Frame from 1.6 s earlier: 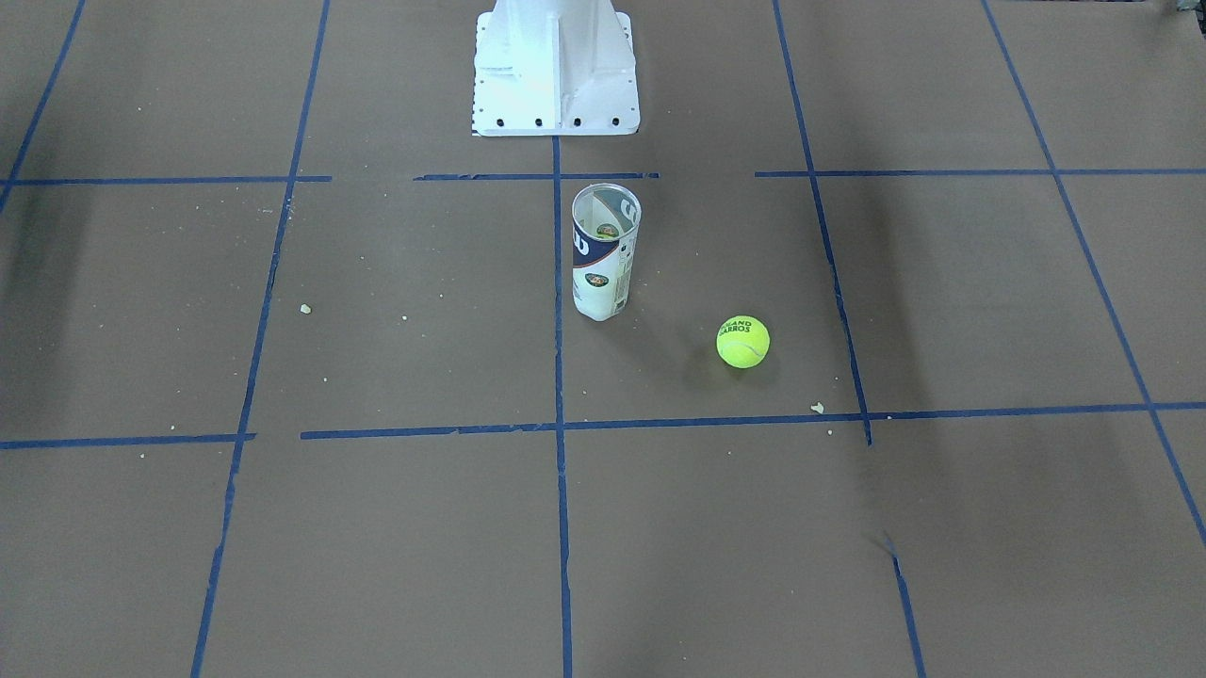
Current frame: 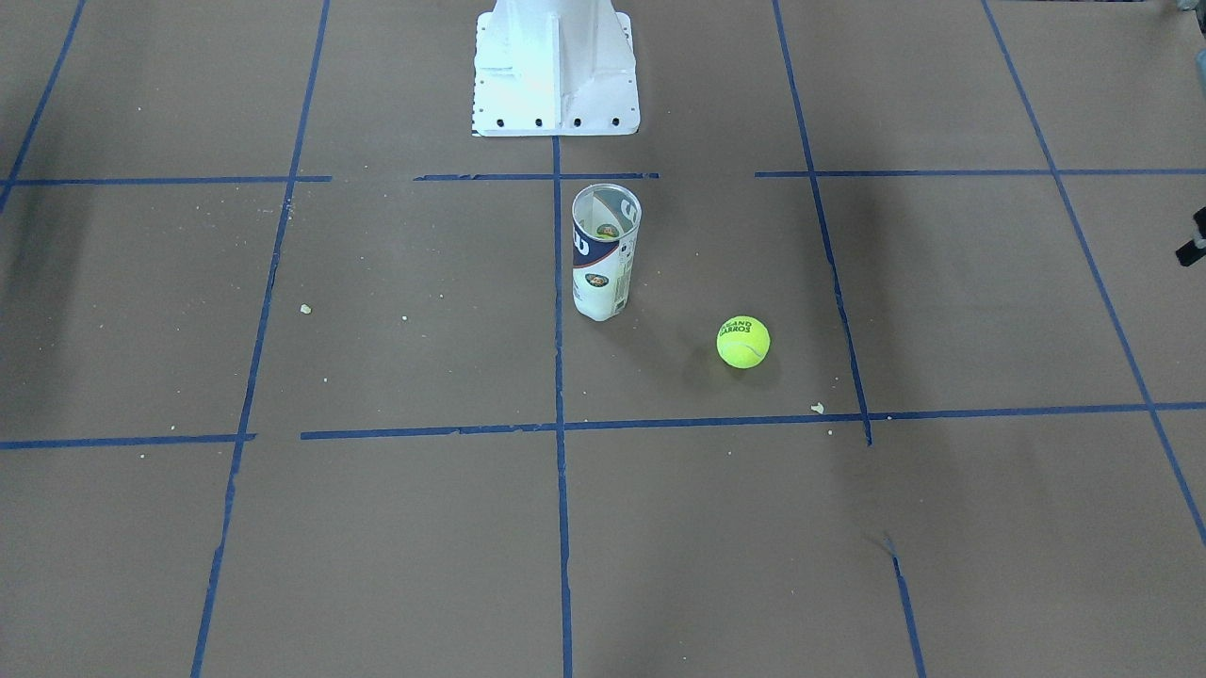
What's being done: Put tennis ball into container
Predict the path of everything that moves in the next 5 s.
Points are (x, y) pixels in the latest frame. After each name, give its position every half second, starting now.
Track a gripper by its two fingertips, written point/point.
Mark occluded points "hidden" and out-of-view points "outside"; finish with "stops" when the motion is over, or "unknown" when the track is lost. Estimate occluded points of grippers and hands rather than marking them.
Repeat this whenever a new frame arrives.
yellow tennis ball: (742, 341) (742, 341) (742, 341) (742, 341) (742, 341) (742, 341) (742, 341) (736, 330) (707, 278) (678, 226) (640, 208)
robot's left gripper: outside/(1183, 261) (1034, 307)/(977, 301) (844, 310)/(792, 327) (764, 299)/(711, 324) (763, 313)/(709, 335) (768, 330)/(712, 350) (771, 335)/(715, 355) (769, 337)/(718, 356) (754, 320)/(713, 334) (699, 232)/(657, 248) (613, 186)/(570, 202)

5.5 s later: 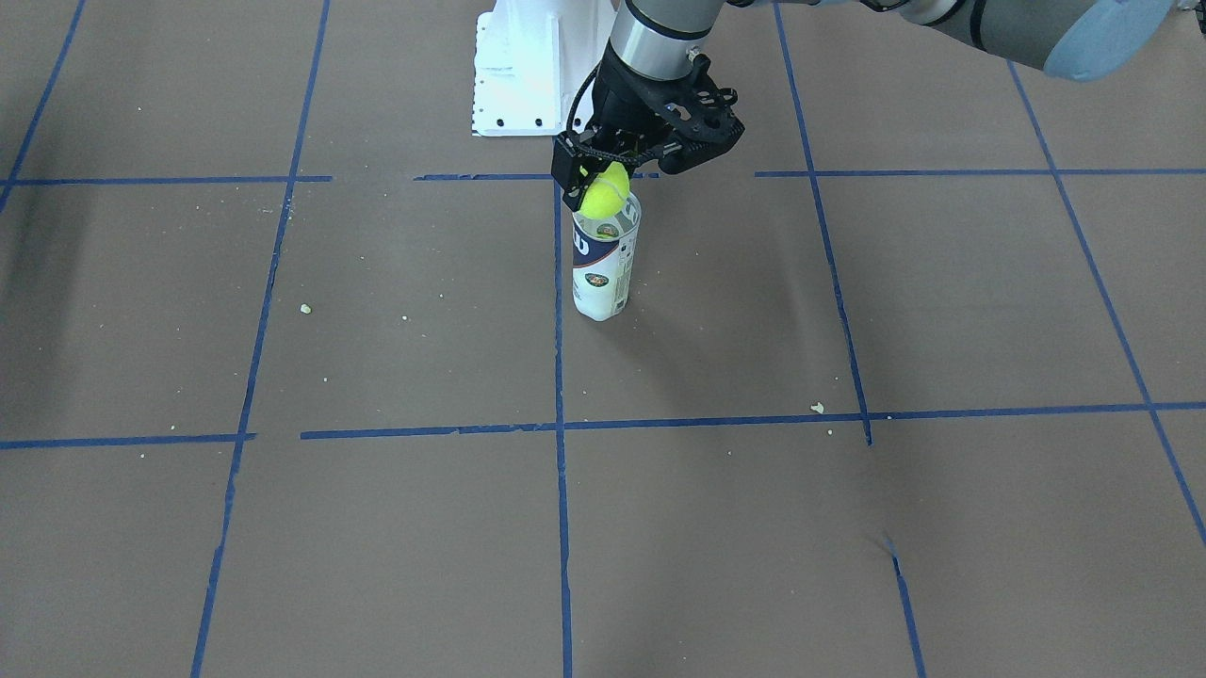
yellow tennis ball: (601, 190) (603, 204) (606, 217) stops
robot's left gripper: (614, 188)/(572, 205) (622, 191)/(581, 209) (634, 184)/(574, 208) (714, 212)/(649, 230) (947, 255)/(873, 262) outside/(1151, 252) outside outside outside outside outside

